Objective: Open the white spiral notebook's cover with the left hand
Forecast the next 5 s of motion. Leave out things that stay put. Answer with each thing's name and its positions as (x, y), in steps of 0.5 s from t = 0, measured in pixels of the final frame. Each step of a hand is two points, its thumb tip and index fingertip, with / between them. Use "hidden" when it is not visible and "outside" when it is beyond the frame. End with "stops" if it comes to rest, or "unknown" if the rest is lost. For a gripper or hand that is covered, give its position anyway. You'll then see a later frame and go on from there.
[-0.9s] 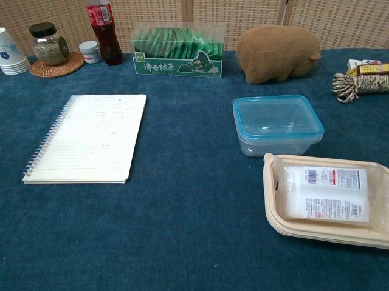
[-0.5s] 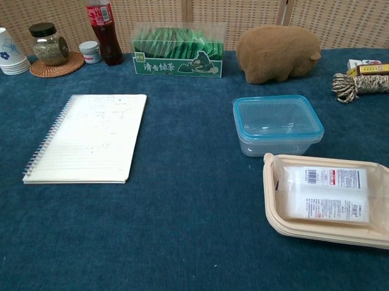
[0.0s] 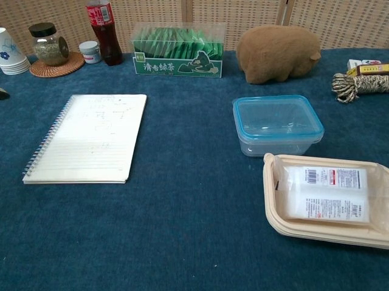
white spiral notebook: (90, 138) (90, 138) (90, 138) (90, 138) (90, 138) (90, 138) (90, 137) (88, 135) (85, 128) (69, 119) (52, 123)
left robot hand: (0, 159)/(9, 96) (64, 178)/(98, 118) (96, 184)/(134, 129) (107, 186)/(143, 133) (110, 185)/(144, 131) (111, 181)/(142, 126) (111, 178)/(140, 123) (109, 171)/(136, 116) (97, 148)/(116, 92) outside outside

